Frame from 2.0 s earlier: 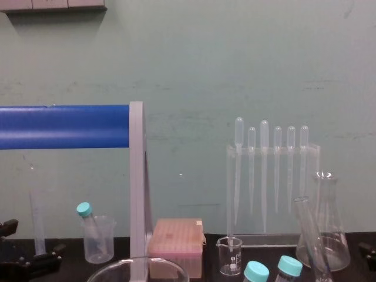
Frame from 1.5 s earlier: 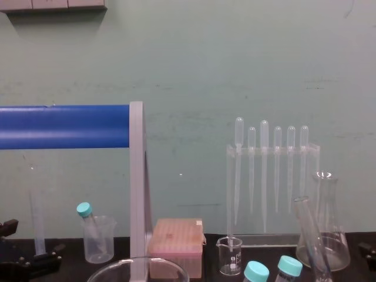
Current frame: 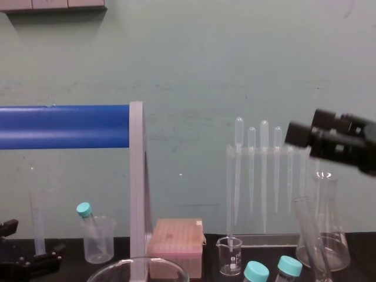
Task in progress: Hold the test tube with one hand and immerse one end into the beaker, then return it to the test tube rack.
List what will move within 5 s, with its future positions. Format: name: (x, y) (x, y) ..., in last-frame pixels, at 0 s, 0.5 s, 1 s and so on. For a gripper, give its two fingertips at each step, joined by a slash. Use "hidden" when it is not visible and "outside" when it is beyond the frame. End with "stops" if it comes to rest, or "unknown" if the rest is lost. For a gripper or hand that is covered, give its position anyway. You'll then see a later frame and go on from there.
glass test tube: (322, 276) (322, 276) (322, 276) (322, 276) (322, 276) (322, 276) (322, 276) (322, 276) (322, 276) (322, 261) (316, 211)
right gripper: (290, 133)/(316, 118) (278, 194)/(308, 171) (276, 224)/(305, 200) (278, 231)/(307, 208) (277, 236)/(305, 213) (277, 237)/(306, 214) (280, 233)/(303, 216) (285, 230)/(300, 218) (288, 228)/(299, 220) (290, 213)/(300, 206) (290, 159)/(300, 153)

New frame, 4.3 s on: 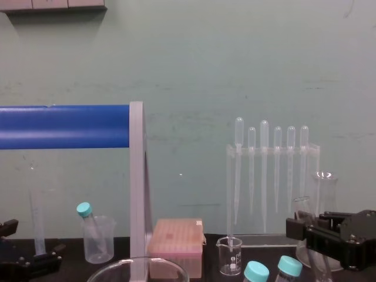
glass test tube: (322, 276) (321, 239) (309, 169) (275, 172) (271, 179) (271, 178) (271, 178) (268, 173) (231, 146) (175, 135) (151, 180)
right gripper: (288, 228)/(299, 220) (291, 191)/(301, 184) (289, 110)/(299, 106) (256, 118)/(266, 114) (251, 125)/(261, 122) (251, 124)/(261, 121) (251, 124)/(261, 121) (249, 119)/(259, 116) (213, 89)/(223, 86) (154, 73)/(163, 69) (124, 121)/(132, 116)

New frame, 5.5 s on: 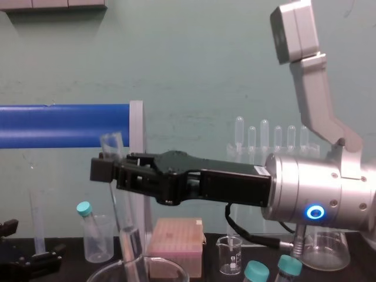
glass test tube: (128, 226) (129, 242) (129, 259) stops
right gripper: (93, 170)/(102, 163) (94, 188)/(102, 181) (94, 206)/(102, 199) stops

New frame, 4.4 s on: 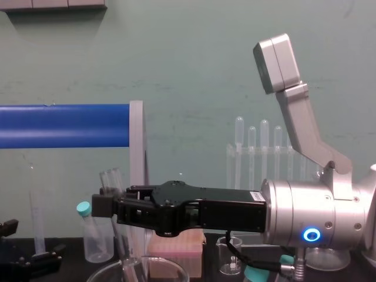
glass test tube: (130, 257) (130, 257) (130, 257) (130, 257) (130, 257) (130, 257) (140, 227) (164, 151) (225, 98) (326, 128) (355, 181)
right gripper: (95, 206)/(103, 198) (95, 206)/(103, 198) (95, 206)/(103, 198) (95, 206)/(103, 198) (95, 206)/(103, 198) (95, 206)/(103, 198) (108, 172)/(117, 165) (142, 87)/(151, 83) (210, 30)/(220, 28) (307, 63)/(317, 61) (331, 119)/(341, 115)

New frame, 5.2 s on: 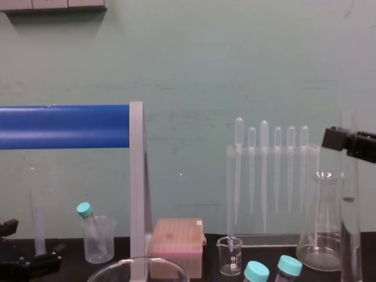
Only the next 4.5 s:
glass test tube: (350, 199) (342, 221) (334, 244) (328, 264) (326, 270) (324, 271) (323, 275) stops
right gripper: (325, 139)/(334, 135) (317, 164)/(325, 160) (308, 190)/(316, 185) (301, 212)/(309, 206) (299, 217)/(307, 211) (295, 219)/(307, 211) (287, 208)/(305, 195) (274, 141)/(296, 130) (320, 103)/(355, 93) (327, 182)/(362, 173)

